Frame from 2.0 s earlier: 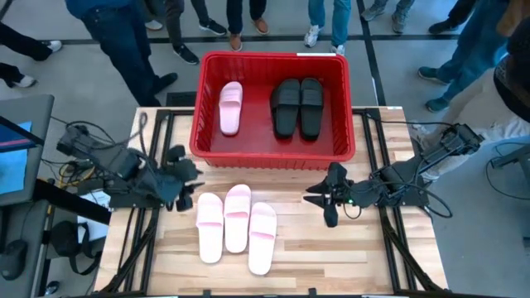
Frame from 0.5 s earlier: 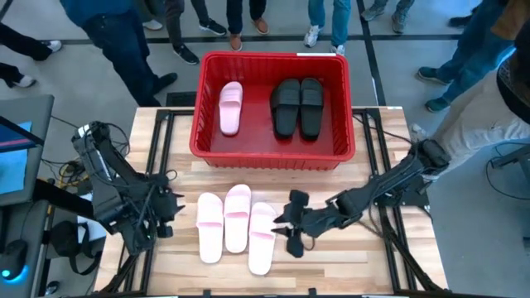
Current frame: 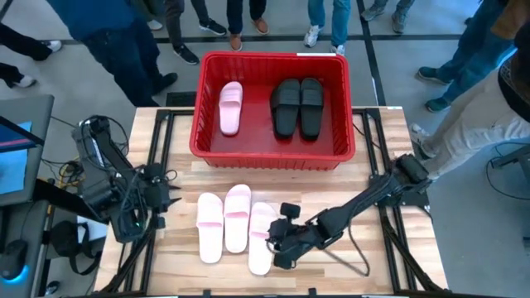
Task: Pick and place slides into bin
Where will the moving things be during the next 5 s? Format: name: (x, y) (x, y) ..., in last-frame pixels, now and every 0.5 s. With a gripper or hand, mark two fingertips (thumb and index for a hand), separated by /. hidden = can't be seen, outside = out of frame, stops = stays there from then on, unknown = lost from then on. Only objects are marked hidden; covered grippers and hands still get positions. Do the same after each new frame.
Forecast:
pink slide sandal: (210, 228) (210, 228) (210, 228) (210, 228) (210, 228) (210, 228) (210, 227) (210, 226) (210, 216) (219, 190) (229, 164)
robot's left gripper: (180, 188)/(181, 196) (178, 185)/(179, 193) (188, 212)/(186, 220) (193, 215)/(192, 222) (201, 215)/(201, 222) (207, 219)/(206, 225) (210, 213)/(209, 219) (210, 212)/(210, 213) (207, 202)/(207, 202) (216, 179)/(216, 179) (230, 142)/(230, 142)
robot's right gripper: (266, 240)/(267, 233) (260, 242)/(261, 235) (265, 236)/(267, 229) (278, 223)/(280, 216) (294, 202)/(297, 195) (304, 192)/(307, 185) (306, 193)/(308, 186) (308, 192)/(310, 185) (309, 192)/(311, 185) (317, 193)/(318, 187) (323, 194)/(324, 188)

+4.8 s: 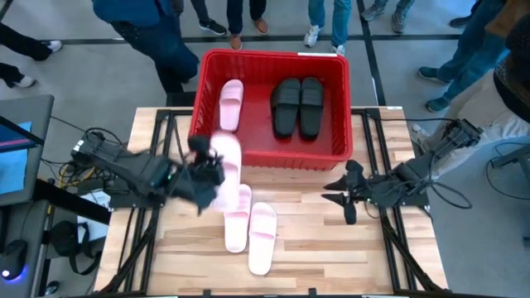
pink slide sandal: (225, 171) (234, 152) (242, 134) (250, 120) (254, 112) (259, 105) stops
human hand: outside outside outside outside (221, 282)/(225, 272) (227, 269)/(232, 257) (229, 259)/(235, 248) (224, 256)/(229, 245) (222, 254)/(228, 243) (225, 253)/(230, 242) (227, 251)/(232, 240)
robot's left gripper: (222, 156)/(222, 156) (236, 136)/(236, 136) (242, 115)/(242, 115) (253, 105)/(253, 105) (255, 98)/(255, 98) (257, 93)/(257, 93) stops

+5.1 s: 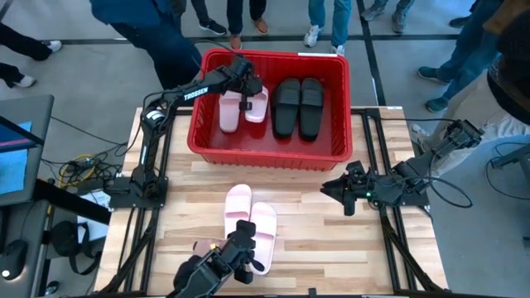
robot's left gripper: (258, 90)/(258, 90) (257, 89)/(257, 90) (257, 89)/(257, 92) (255, 92)/(255, 95) (255, 92)/(255, 95) (254, 95)/(254, 98) (253, 97)/(253, 100) stops

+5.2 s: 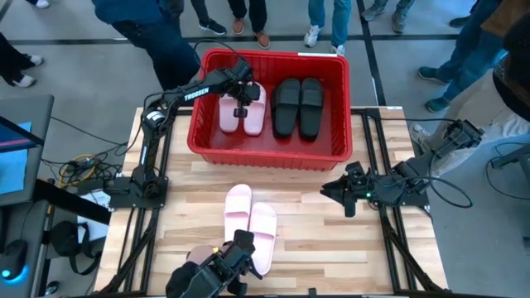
human hand: (224, 256)/(229, 245) (224, 255)/(229, 244) (224, 253)/(229, 243) (225, 253)/(230, 243) (228, 259)/(233, 248) (222, 273)/(226, 263) (203, 295)/(205, 284) outside outside outside outside
robot's left gripper: (253, 100)/(252, 102) (253, 98)/(251, 104) (251, 94)/(250, 100) (252, 95)/(251, 102) (256, 90)/(255, 97) (257, 84)/(257, 91) (242, 75)/(243, 84) (227, 87)/(227, 97) (223, 108)/(222, 119) (209, 122)/(210, 133) (196, 137)/(197, 148)

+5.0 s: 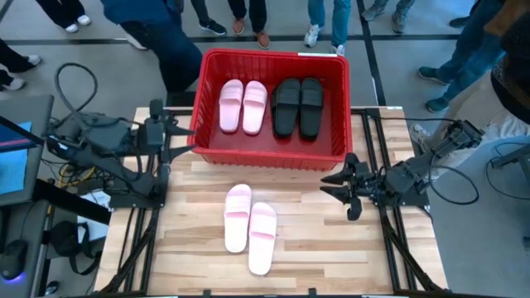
robot's left gripper: (196, 135)/(197, 146) (200, 168)/(200, 177) (208, 202)/(206, 211) (216, 209)/(215, 217) (226, 209)/(226, 217) (234, 209)/(234, 216) (239, 203)/(239, 210) (240, 202)/(240, 210) (238, 203)/(238, 208) (239, 205)/(239, 205) (237, 201)/(237, 201)
robot's right gripper: (320, 188)/(320, 181) (319, 178)/(319, 172) (317, 178)/(317, 172) (318, 183)/(318, 176) (318, 186)/(317, 178) (319, 191)/(317, 182) (322, 199)/(320, 189) stops

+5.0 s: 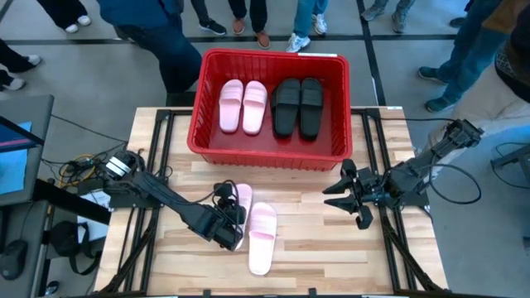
pink slide sandal: (237, 217) (234, 207) (230, 197) (226, 177) (219, 144) (226, 115) (230, 104) (232, 95) (231, 90) (230, 93) (228, 96)
human hand: outside outside outside outside outside outside outside (193, 277)/(197, 264) (190, 265)/(193, 252) (192, 261)/(196, 249) (188, 261)/(192, 249)
robot's left gripper: (237, 201)/(237, 201) (232, 191)/(232, 191) (234, 186)/(234, 186) (222, 161)/(222, 161) (217, 127)/(217, 127) (225, 100)/(225, 100) (236, 86)/(236, 86) (235, 79)/(235, 79) (229, 73)/(229, 73) (232, 77)/(232, 77) (228, 81)/(228, 81)
robot's right gripper: (324, 201)/(322, 193) (324, 201)/(322, 193) (324, 201)/(321, 193) (322, 194)/(320, 186) (319, 183)/(318, 175) (318, 179)/(317, 172) (317, 176)/(317, 168) (317, 172)/(317, 165) stops

